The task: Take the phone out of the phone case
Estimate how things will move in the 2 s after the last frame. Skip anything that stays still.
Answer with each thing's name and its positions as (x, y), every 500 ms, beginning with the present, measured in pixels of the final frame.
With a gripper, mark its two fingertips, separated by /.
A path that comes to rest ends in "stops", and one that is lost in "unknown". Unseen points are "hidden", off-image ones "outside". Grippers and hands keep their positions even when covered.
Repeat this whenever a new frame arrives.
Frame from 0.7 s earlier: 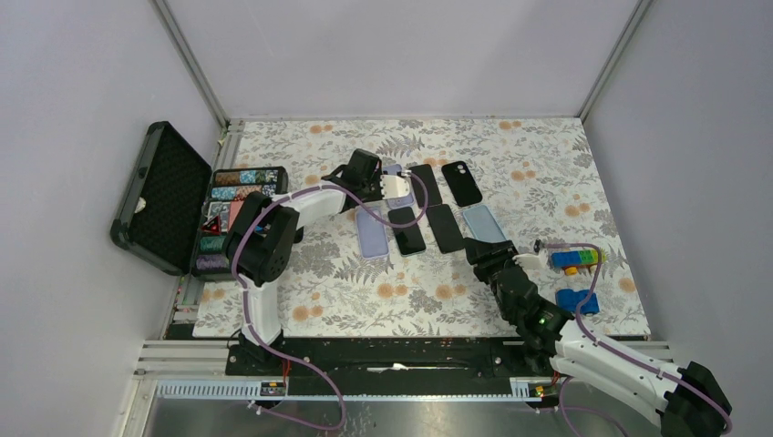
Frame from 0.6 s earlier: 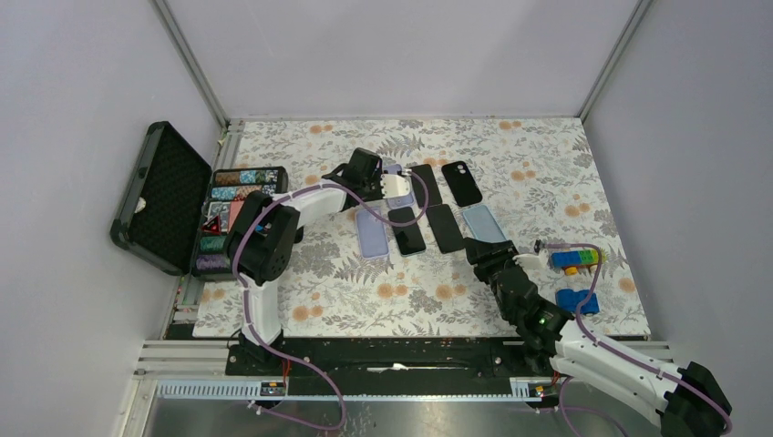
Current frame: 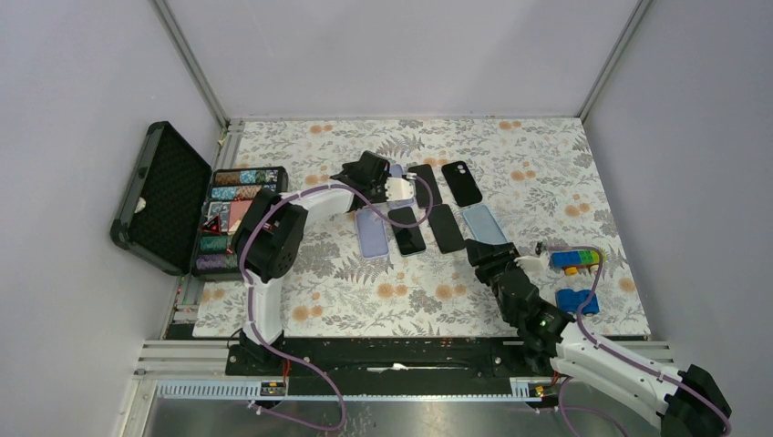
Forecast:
robot's left gripper: (366, 188)/(367, 194) (362, 196)/(364, 205) (361, 187)/(365, 206) (321, 129)/(361, 139) (271, 162)/(307, 152)
robot's right gripper: (468, 239)/(474, 248) (470, 238)/(475, 247) (472, 239)/(478, 247) (484, 223)/(502, 233) (536, 203)/(572, 210)

